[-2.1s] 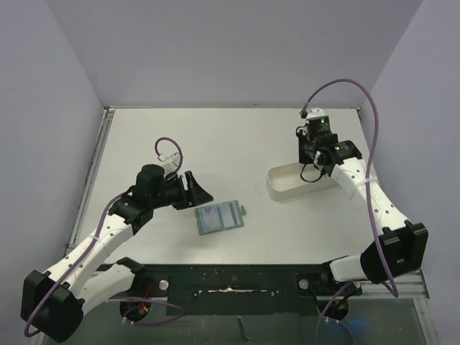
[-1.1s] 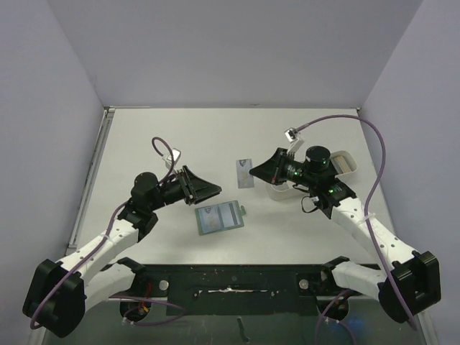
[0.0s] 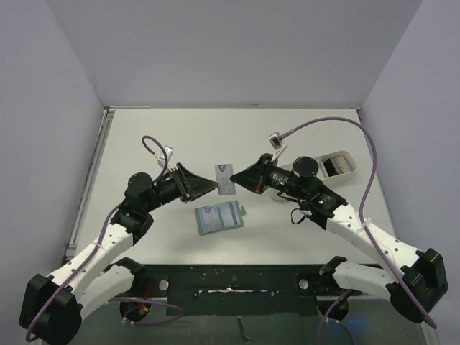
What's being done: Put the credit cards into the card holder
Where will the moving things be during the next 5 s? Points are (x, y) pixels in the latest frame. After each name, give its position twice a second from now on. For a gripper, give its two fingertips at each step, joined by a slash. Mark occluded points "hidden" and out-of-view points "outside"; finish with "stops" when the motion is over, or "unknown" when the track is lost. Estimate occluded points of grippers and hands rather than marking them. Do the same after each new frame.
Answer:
silver credit card: (225, 179) (223, 184) (222, 187) (220, 190) (216, 194) (207, 199) (202, 204) (208, 212) (213, 216) stops
robot's left gripper: (214, 186)/(217, 183) (215, 183)/(215, 183) (211, 187)/(213, 184) (213, 184)/(213, 184) (209, 188)/(209, 188) (201, 193)/(201, 193) (196, 198)/(196, 198) (201, 202)/(201, 202) (211, 209)/(211, 209) (211, 214)/(211, 214) (211, 212)/(211, 212)
robot's right gripper: (231, 177)/(231, 177) (228, 182)/(228, 182) (230, 184)/(230, 184) (226, 187)/(226, 187) (231, 191)/(239, 190) (233, 196)/(247, 195) (237, 203)/(246, 202) (242, 208)/(243, 208) (243, 214)/(243, 214) stops

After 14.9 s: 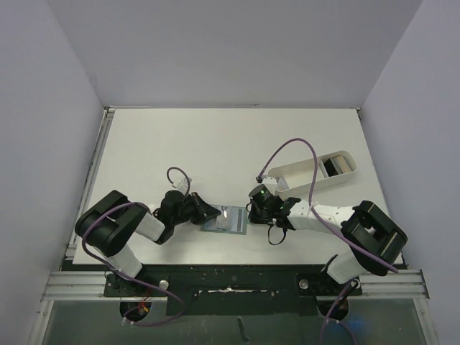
silver credit card: (224, 218) (222, 218) (221, 217) (222, 217) (222, 217) (217, 217) (215, 218) (215, 220) (214, 223) (214, 222) (214, 218)
robot's left gripper: (220, 212)/(220, 212) (218, 211)/(218, 211) (218, 211)/(218, 211) (220, 211)/(220, 211) (219, 210)/(219, 210) (212, 209)/(212, 209) (213, 211)/(213, 211) (211, 211)/(211, 211) (213, 215)/(213, 215) (213, 214)/(213, 214) (212, 210)/(212, 210)

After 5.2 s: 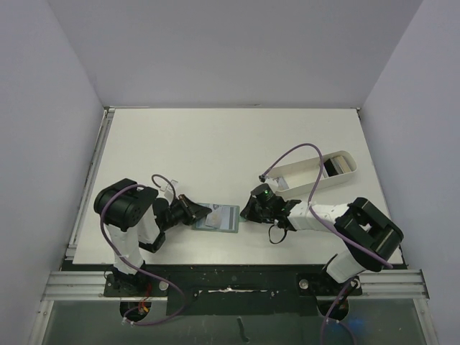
green card holder: (216, 218) (216, 218) (216, 218) (216, 218) (216, 218) (219, 218) (230, 218) (231, 218) (229, 218) (232, 217) (238, 217)
silver credit card: (213, 216) (217, 217) (218, 217) (220, 217) (223, 217) (228, 217) (240, 216) stops
robot's left gripper: (211, 210)/(211, 210) (214, 213)/(214, 213) (215, 212)/(217, 210) (209, 210)/(214, 207) (213, 210)/(219, 207) (222, 215)/(227, 213) (218, 212)/(225, 209) (200, 214)/(209, 208) (205, 216)/(213, 210) (210, 216)/(216, 208) (226, 210)/(230, 204)
robot's right gripper: (242, 215)/(242, 215) (241, 215)/(241, 215) (242, 213)/(243, 213) (243, 213)/(243, 213) (243, 213)/(243, 213) (244, 213)/(244, 213) (254, 210)/(255, 210) (255, 210)/(256, 210) (254, 213)/(254, 213) stops

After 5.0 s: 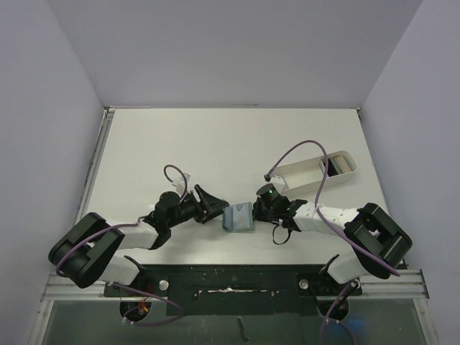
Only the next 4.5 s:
robot's left gripper: (224, 210)/(228, 204) (235, 207)/(239, 204) (234, 207)/(234, 207) (233, 211)/(233, 211) stops
robot's right gripper: (253, 214)/(253, 214) (251, 212)/(255, 212) (251, 209)/(259, 210) (247, 212)/(256, 213) (242, 213)/(250, 215) (246, 211)/(252, 212) (245, 214)/(250, 215) stops

